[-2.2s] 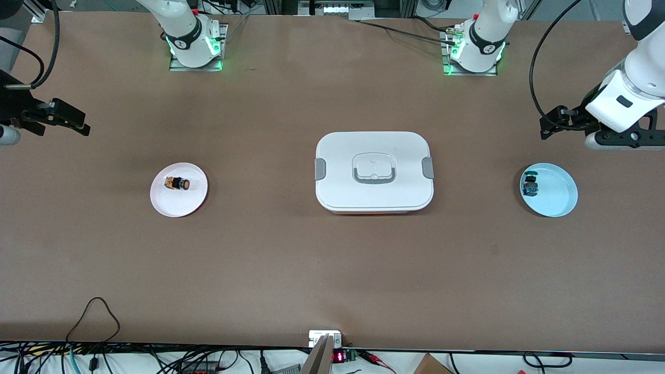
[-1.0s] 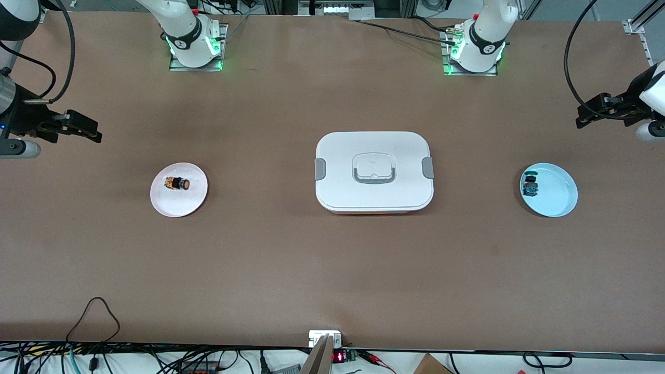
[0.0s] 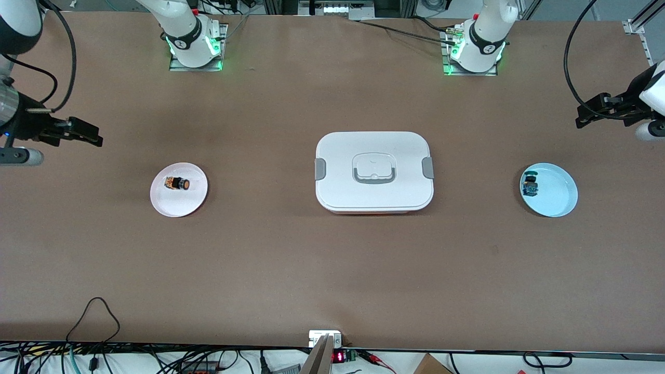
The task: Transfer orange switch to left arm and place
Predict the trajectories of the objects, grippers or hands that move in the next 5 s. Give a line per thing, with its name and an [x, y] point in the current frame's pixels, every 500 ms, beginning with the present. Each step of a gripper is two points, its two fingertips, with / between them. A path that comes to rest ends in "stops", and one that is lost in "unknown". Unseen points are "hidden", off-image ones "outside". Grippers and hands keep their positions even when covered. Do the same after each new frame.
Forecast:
robot's left gripper: [579, 124]/[623, 122] [579, 124]/[623, 122] [579, 124]/[623, 122] [579, 124]/[623, 122] [578, 124]/[622, 122] [577, 124]/[621, 122] [577, 124]/[621, 122] [577, 123]/[620, 122] [570, 123]/[613, 123] [552, 149]/[594, 151] [549, 152]/[590, 153]
robot's right gripper: [61, 143]/[100, 144] [85, 165]/[122, 165] [120, 184]/[155, 181] [138, 189]/[168, 188] [149, 184]/[176, 185] [158, 186]/[183, 187] [160, 187]/[186, 189] [166, 187]/[191, 189] [167, 185]/[192, 187] [168, 183]/[192, 186] [172, 183]/[191, 185]

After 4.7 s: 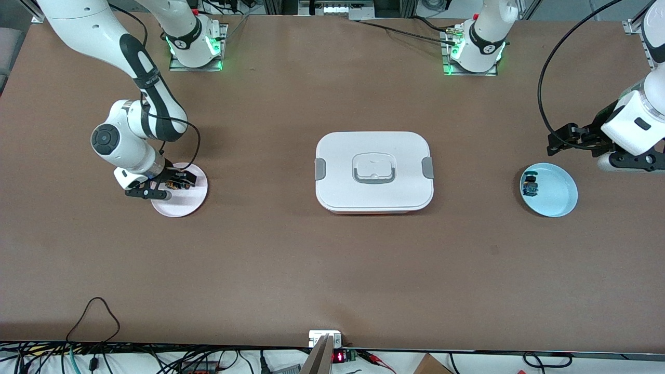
orange and black switch: [179, 183] [181, 182] [173, 185] [175, 187] [214, 179] [258, 161] [286, 144] [313, 126] [326, 120] stops
robot's left gripper: [550, 152]/[591, 153] [549, 152]/[589, 154] [509, 161]/[539, 164] [441, 145]/[461, 155] [397, 130]/[402, 136] [360, 122]/[360, 130] [331, 123]/[328, 129] [319, 131]/[315, 137] [313, 130]/[311, 136] [315, 130]/[312, 136] [320, 131]/[319, 138]
robot's right gripper: [169, 183]/[192, 185] [175, 184]/[193, 184] [172, 188]/[192, 185] [153, 202]/[176, 192] [218, 190]/[233, 167] [266, 179]/[271, 148] [307, 157]/[307, 125] [337, 137]/[334, 105] [338, 137]/[334, 105] stops

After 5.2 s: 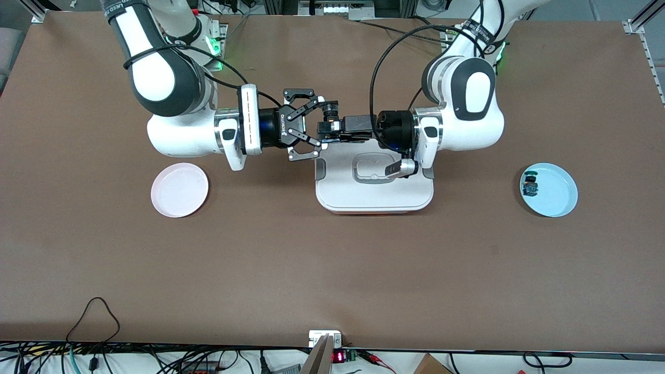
orange and black switch: [329, 121] [334, 116] [335, 116] [338, 119] [342, 122] [366, 130] [420, 146] [491, 165] [551, 175] [558, 180] [564, 184]
robot's left gripper: [318, 128]/[317, 134] [313, 125]/[313, 128] [313, 125]/[313, 127] [313, 125]/[313, 126] [319, 131]/[319, 132] [341, 136]/[342, 138] [395, 153]/[397, 154] [475, 171]/[478, 173] [541, 179]/[545, 179] [552, 186]/[557, 186] [552, 190]/[556, 191]
robot's right gripper: [341, 138]/[339, 105] [347, 134]/[343, 101] [347, 133]/[344, 101] [348, 133]/[345, 101] [338, 145]/[334, 102] [337, 146]/[333, 103] [331, 150]/[328, 106] [316, 159]/[315, 115] [248, 178]/[248, 136] [190, 181]/[189, 140] [177, 178]/[176, 140]

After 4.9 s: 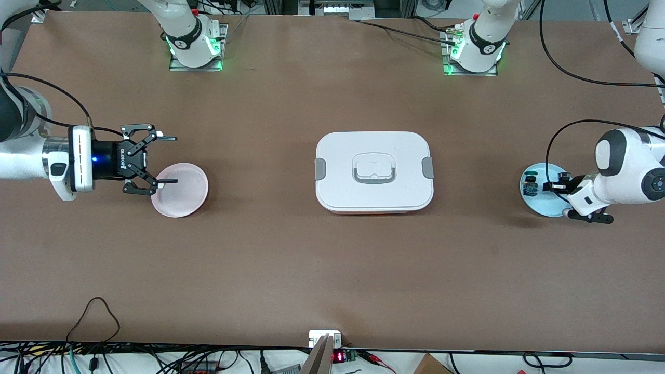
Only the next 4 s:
orange and black switch: [564, 184] [562, 187] hidden hidden [561, 199] stops
robot's left gripper: [552, 190]/[556, 191] [554, 190]/[557, 193] [559, 197]/[562, 201] [554, 195]/[558, 203] [556, 188]/[564, 213] [578, 181]/[590, 210] [582, 166]/[606, 192] [564, 135]/[597, 154] [559, 139]/[602, 148]
robot's right gripper: [179, 180]/[178, 141] [171, 166]/[173, 138] [157, 152]/[177, 142] [89, 156]/[123, 147] [59, 153]/[97, 150] [30, 137]/[73, 137] [44, 144]/[85, 144] [47, 132]/[88, 132] [44, 132]/[85, 132]

